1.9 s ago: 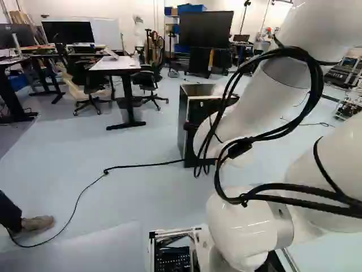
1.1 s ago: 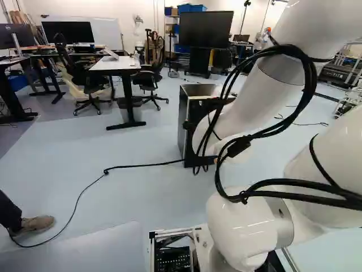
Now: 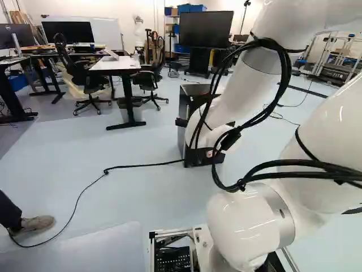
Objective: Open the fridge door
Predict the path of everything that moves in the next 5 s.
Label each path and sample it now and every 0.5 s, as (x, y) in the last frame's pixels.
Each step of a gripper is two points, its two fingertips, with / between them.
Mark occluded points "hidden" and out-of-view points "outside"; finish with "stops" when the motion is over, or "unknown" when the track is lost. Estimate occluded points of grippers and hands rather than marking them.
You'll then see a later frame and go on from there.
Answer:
robot gripper: (202, 116)/(221, 116) (196, 113)/(214, 113) (191, 109)/(208, 109) (187, 106)/(203, 106) (185, 105)/(200, 105) (184, 105)/(199, 105) (184, 105)/(198, 105) stops

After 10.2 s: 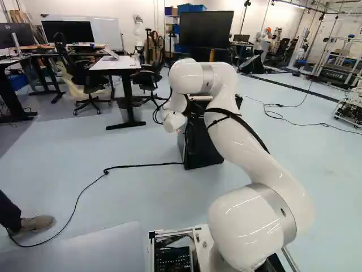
black mini fridge door: (210, 134) (211, 136) (213, 138) (215, 140) (219, 142) (223, 144) (227, 146) stops
long black cable: (97, 180) (97, 180) (97, 180) (98, 180) (98, 180) (100, 179) (103, 179) stops
robot gripper: (189, 105)/(195, 111) (193, 109)/(199, 115) (197, 113)/(203, 118) (202, 117)/(208, 122) (209, 121)/(215, 127) (219, 124)/(225, 131) (227, 127)/(233, 134) (230, 130)/(236, 137) (228, 135)/(234, 142) (218, 133)/(224, 141) (216, 125)/(222, 132)

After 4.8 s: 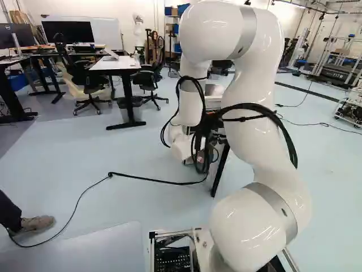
black mini fridge door: (228, 146) (228, 146) (228, 146) (234, 147) (240, 148) (246, 148) (250, 148) (253, 148) stops
long black cable: (105, 179) (105, 179) (105, 179) (107, 180) (111, 182) (116, 185) (121, 189) (126, 193) (129, 196) (131, 199) (131, 199)
robot gripper: (215, 128)/(221, 135) (217, 121)/(222, 128) (225, 118)/(230, 125) (234, 116)/(239, 122) (243, 114)/(248, 121) (250, 113)/(255, 119) (257, 111)/(262, 118) (262, 110)/(267, 116) (265, 110)/(270, 116) (266, 109)/(271, 116) (260, 110)/(265, 116)

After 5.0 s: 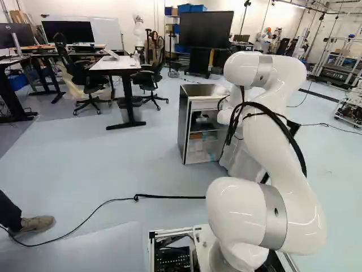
robot gripper: (260, 110)/(265, 116) (252, 110)/(259, 117) (246, 110)/(254, 116) (241, 110)/(250, 116) (235, 110)/(246, 116) (229, 110)/(242, 114) (223, 109)/(238, 112) (219, 112)/(236, 114) (216, 115)/(234, 116) (212, 118)/(231, 118) (212, 120)/(232, 120)

